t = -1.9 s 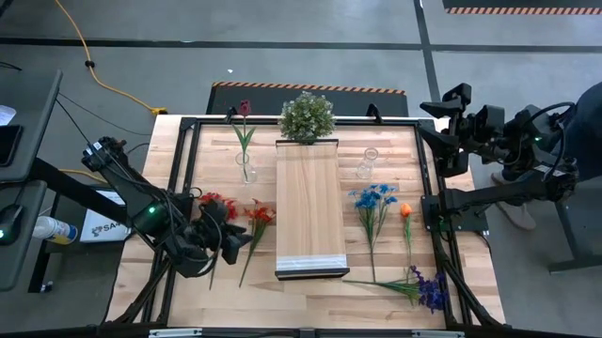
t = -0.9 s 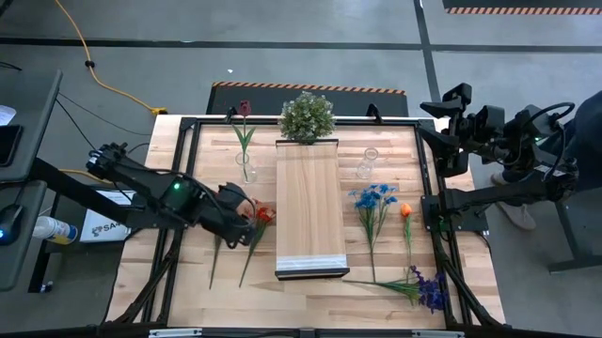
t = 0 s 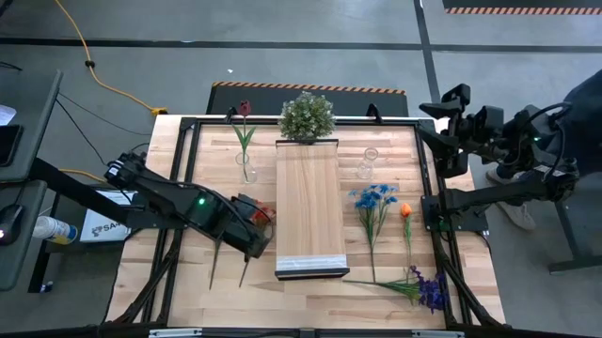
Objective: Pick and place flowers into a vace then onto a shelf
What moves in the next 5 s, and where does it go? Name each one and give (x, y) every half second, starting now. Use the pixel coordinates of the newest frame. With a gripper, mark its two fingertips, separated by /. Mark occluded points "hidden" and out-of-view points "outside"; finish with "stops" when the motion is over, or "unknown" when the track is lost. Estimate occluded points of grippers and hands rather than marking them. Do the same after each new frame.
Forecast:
robot's left gripper: (241, 230)/(253, 237) (247, 237)/(258, 245) (248, 240)/(260, 248) (245, 244)/(257, 252) (239, 253)/(251, 260) (241, 261)/(253, 267) (240, 260)/(252, 265) (240, 260)/(251, 265) (243, 254)/(253, 259) (241, 254)/(251, 260) (245, 257)/(246, 257)

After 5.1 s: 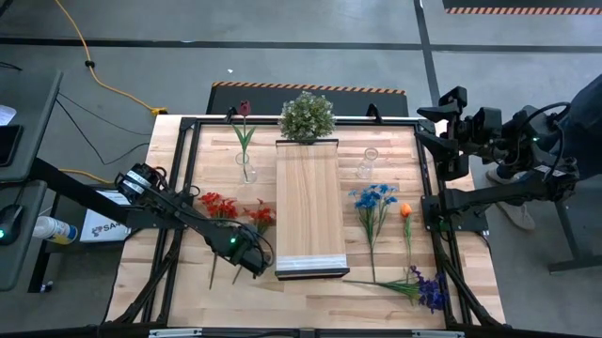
red-orange poppy bunch: (258, 229) (257, 229) (258, 229) (253, 224) (248, 217) (241, 210) (239, 205) (238, 202) (236, 182) (234, 162) (232, 150)
robot's left gripper: (245, 257)/(246, 257) (246, 257)/(246, 257) (250, 257)/(250, 257) (244, 254)/(245, 254) (237, 248)/(237, 248) (227, 241)/(228, 241) (226, 239)/(226, 239) (228, 235)/(229, 236) (229, 225)/(230, 225) (238, 201)/(238, 201) (243, 184)/(244, 184)

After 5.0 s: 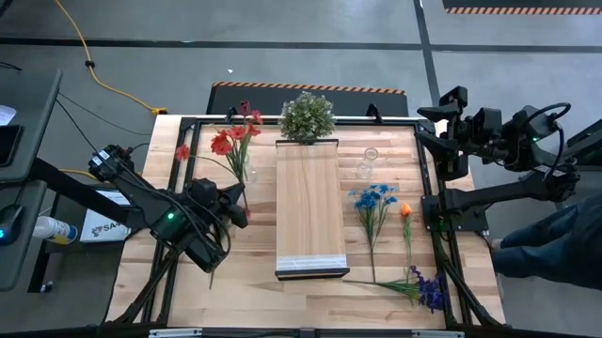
red-orange poppy bunch: (232, 150) (229, 150) (228, 150) (229, 151) (228, 150) (221, 141) (215, 132) (210, 127) stops
robot's left gripper: (243, 184)/(244, 184) (243, 176)/(244, 176) (245, 179)/(245, 179) (244, 178)/(245, 179) (243, 166)/(244, 166) (239, 158)/(239, 159) (232, 145)/(233, 145) (225, 144)/(225, 144) (225, 145)/(225, 145) (229, 146)/(229, 146) (228, 141)/(228, 141)
robot's right gripper: (414, 133)/(416, 111) (414, 133)/(416, 111) (414, 133)/(415, 111) (414, 133)/(415, 111) (414, 133)/(415, 111) (413, 128)/(415, 107) (413, 125)/(416, 104) (413, 125)/(416, 104) (405, 124)/(409, 103) stops

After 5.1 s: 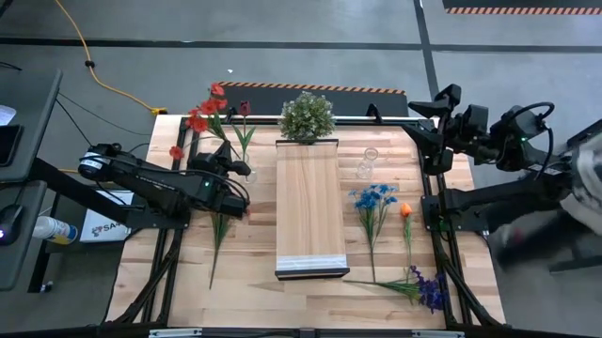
red-orange poppy bunch: (209, 122) (211, 123) (216, 125) (221, 127) (220, 127) (219, 127) (221, 126) (223, 124) (226, 122) (228, 122) (234, 127)
dark red tulip: (245, 134) (245, 134) (245, 136) (246, 139) (246, 138) (248, 138) (253, 140) (258, 144) stops
robot's left gripper: (228, 141)/(228, 141) (230, 143)/(231, 143) (232, 146)/(232, 146) (234, 148)/(235, 148) (234, 147)/(234, 147) (234, 147)/(235, 147) (234, 147)/(235, 147) (234, 144)/(235, 144) (239, 147)/(240, 147) stops

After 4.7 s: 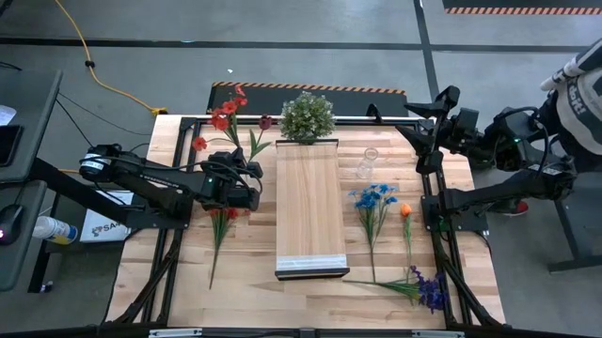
red-orange poppy bunch: (229, 122) (237, 131) (241, 138) (241, 143) stops
robot's left gripper: (239, 148)/(242, 148) (239, 148)/(242, 148) (239, 148)/(241, 148) (240, 151)/(243, 151) (236, 154)/(247, 154) (237, 166)/(253, 171) (241, 190)/(254, 198) (232, 214)/(242, 224) (200, 228)/(218, 237) (202, 243)/(222, 250) (198, 244)/(219, 249)

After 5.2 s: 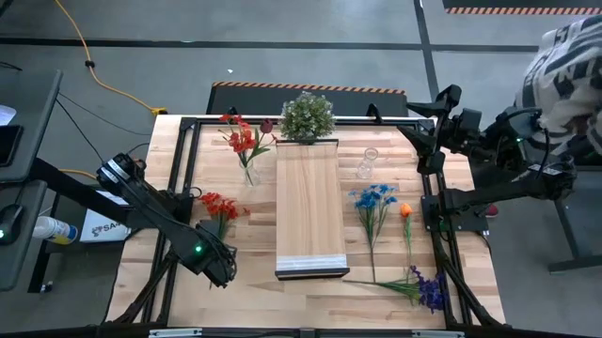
robot's left gripper: (197, 248)/(217, 252) (204, 255)/(223, 258) (208, 257)/(226, 259) (208, 257)/(227, 260) (211, 260)/(230, 264) (211, 260)/(229, 264) (211, 260)/(229, 263) (215, 261)/(225, 263) (219, 264)/(219, 264) (217, 265)/(218, 265) (223, 269)/(223, 269)

